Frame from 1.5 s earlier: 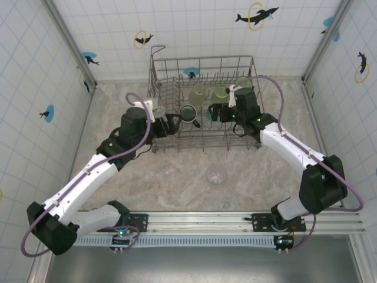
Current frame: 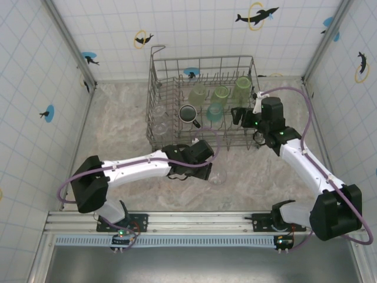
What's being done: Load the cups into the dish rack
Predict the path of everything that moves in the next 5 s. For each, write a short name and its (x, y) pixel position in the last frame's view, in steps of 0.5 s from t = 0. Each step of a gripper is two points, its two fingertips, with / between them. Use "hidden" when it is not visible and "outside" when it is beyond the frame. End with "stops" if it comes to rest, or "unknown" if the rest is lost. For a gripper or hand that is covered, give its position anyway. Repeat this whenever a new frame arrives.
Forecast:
clear plastic cup: (216, 175) (216, 173) (216, 172) (219, 166) (224, 158) (226, 140) (218, 117) (205, 104) (197, 95) (196, 89) (197, 84)
robot's left gripper: (195, 167)/(209, 172) (199, 170)/(207, 172) (206, 171)/(207, 171) (210, 165)/(210, 165) (216, 155)/(217, 155) (215, 138)/(216, 138) (210, 119)/(211, 119) (195, 102)/(196, 102) (186, 98)/(187, 98) (186, 96)/(186, 95) (189, 90)/(190, 90)
robot's right gripper: (232, 110)/(252, 111) (232, 110)/(252, 111) (236, 110)/(256, 112) (239, 112)/(258, 114) (242, 111)/(261, 114) (242, 111)/(260, 114) (242, 111)/(259, 115) (240, 111)/(257, 116) (233, 103)/(247, 109) (220, 93)/(231, 100) (214, 84)/(218, 95)

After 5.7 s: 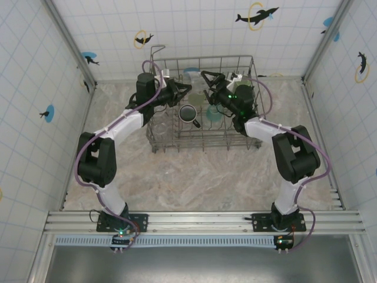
clear plastic cup: (196, 82) (197, 84) (199, 80) (185, 78) (173, 79) (166, 86) (163, 94) (161, 98) (159, 99) stops
robot's left gripper: (191, 88)/(192, 87) (194, 91)/(194, 90) (181, 90)/(190, 78) (141, 78)/(155, 66) (121, 105)/(136, 93) (114, 113)/(130, 102) (114, 111)/(130, 101) (113, 112)/(128, 101) stops
robot's right gripper: (203, 72)/(203, 85) (204, 71)/(202, 82) (204, 65)/(204, 75) (196, 64)/(202, 72) (173, 64)/(184, 68) (163, 76)/(176, 76) (159, 86)/(172, 84) (156, 90)/(168, 87) (153, 92)/(169, 87) (153, 89)/(172, 85) (164, 77)/(183, 73)

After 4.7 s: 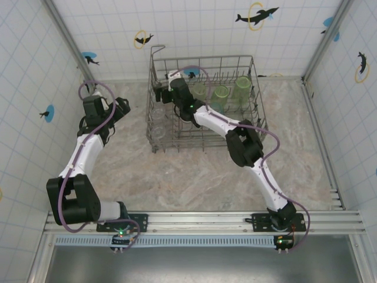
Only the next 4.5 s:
robot's left gripper: (112, 113)/(127, 101) (111, 113)/(125, 101) (108, 115)/(124, 104) (106, 132)/(123, 122) (101, 157)/(119, 146) (103, 151)/(122, 144) (109, 149)/(129, 144) stops
robot's right gripper: (155, 87)/(174, 83) (177, 74)/(198, 71) (229, 75)/(251, 77) (276, 104)/(297, 114) (286, 133)/(306, 144) (287, 146)/(307, 159) (277, 141)/(297, 150) (266, 139)/(288, 144) (265, 143)/(286, 147) (264, 143)/(285, 147)

